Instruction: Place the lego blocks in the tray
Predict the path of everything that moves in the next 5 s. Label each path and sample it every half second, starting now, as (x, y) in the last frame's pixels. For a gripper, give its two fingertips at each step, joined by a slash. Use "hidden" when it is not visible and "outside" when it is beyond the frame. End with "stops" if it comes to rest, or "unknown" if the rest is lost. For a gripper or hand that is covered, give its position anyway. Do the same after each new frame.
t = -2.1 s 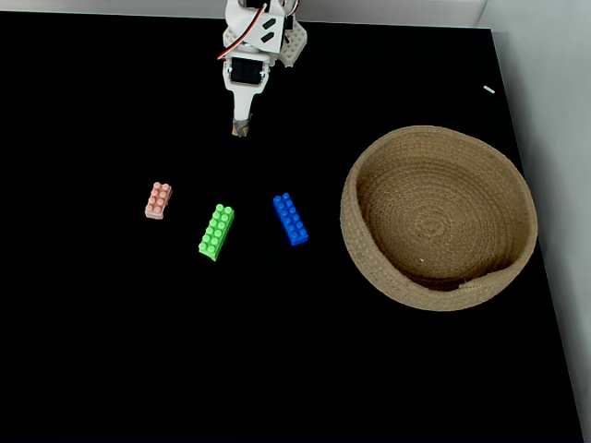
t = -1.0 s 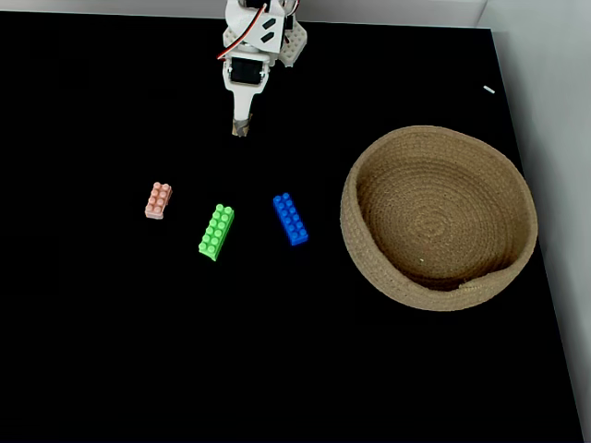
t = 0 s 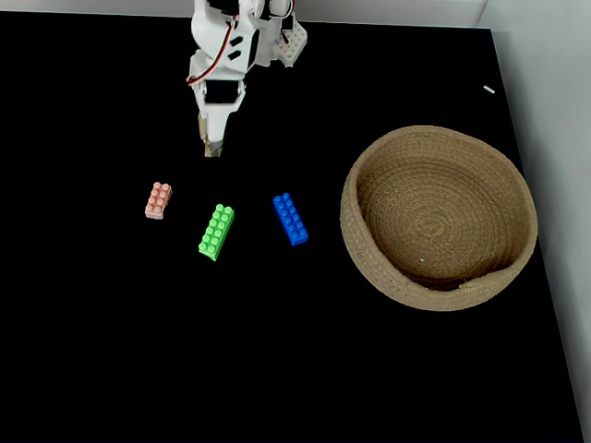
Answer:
pink lego block: (158, 200) (158, 200) (158, 200) (158, 200) (155, 200) (217, 174) (295, 141) (366, 120) (407, 142) (448, 164) (456, 169)
white robot gripper: (205, 140)/(213, 156) (187, 165)/(227, 190) (141, 167)/(185, 195) (139, 186)/(180, 215) (140, 200)/(163, 219) (205, 176)/(224, 193) (285, 144)/(305, 160) (346, 120)/(368, 135) (333, 129)/(361, 146) (319, 138)/(353, 157) (249, 169)/(286, 193)

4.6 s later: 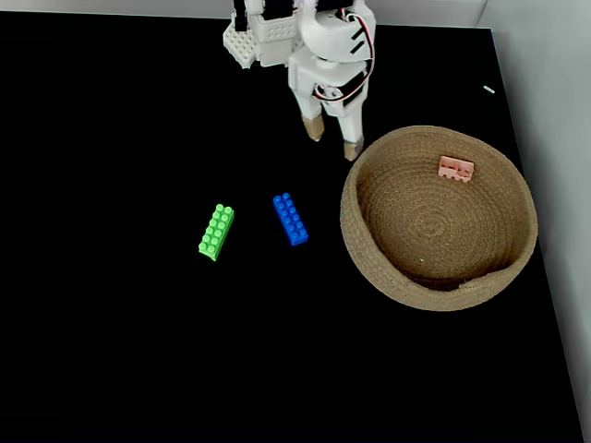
green lego block: (216, 232) (216, 232) (216, 232) (212, 221) (274, 149) (332, 142) (375, 190) (384, 199) stops
white robot gripper: (317, 140)/(352, 160) (232, 177)/(270, 201) (196, 211)/(236, 239) (200, 216)/(225, 235) (264, 146)/(288, 163) (327, 123)/(362, 139) (378, 143)/(429, 157) (306, 151)/(356, 166) (240, 175)/(292, 178) (242, 206)/(292, 206) (261, 210)/(309, 209)

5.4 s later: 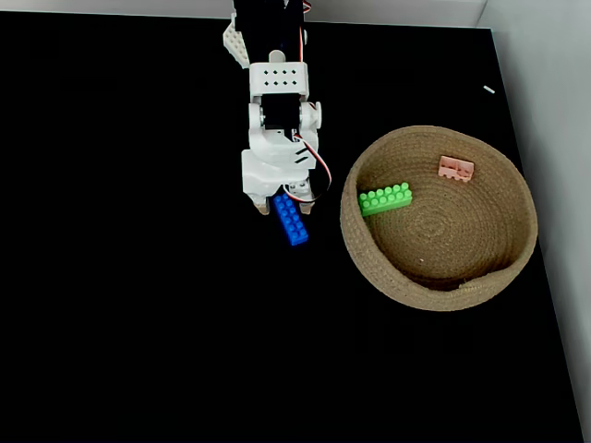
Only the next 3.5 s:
blue lego block: (290, 219) (285, 191) (391, 123) (419, 186) (456, 184) stops
white robot gripper: (266, 214)/(306, 214) (272, 184)/(300, 189) (380, 115)/(409, 124) (416, 134)/(453, 143) (344, 134)/(364, 141) (284, 131)/(288, 133) (268, 135)/(272, 137) (269, 135)/(273, 136)

